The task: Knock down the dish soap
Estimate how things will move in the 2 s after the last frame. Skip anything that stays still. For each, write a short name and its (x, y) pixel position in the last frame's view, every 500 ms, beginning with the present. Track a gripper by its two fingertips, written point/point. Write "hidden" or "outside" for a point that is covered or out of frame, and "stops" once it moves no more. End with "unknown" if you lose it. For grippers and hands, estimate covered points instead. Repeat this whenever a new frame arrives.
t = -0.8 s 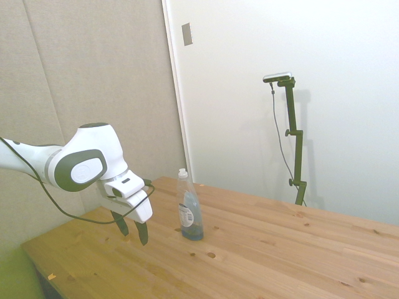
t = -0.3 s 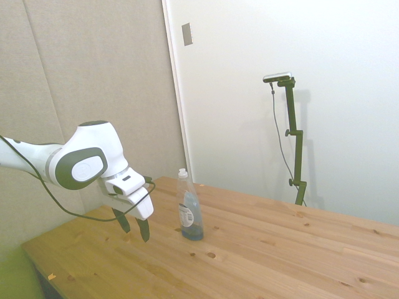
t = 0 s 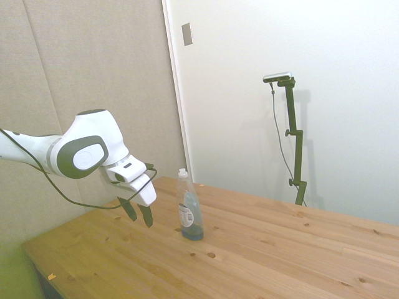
dish soap bottle: (190, 210) (190, 210) (190, 210) (207, 210) (221, 210)
gripper: (149, 223)/(135, 216) (166, 216)/(159, 213) (177, 205)/(177, 205) (201, 192)/(201, 192) (224, 183)/(224, 183)

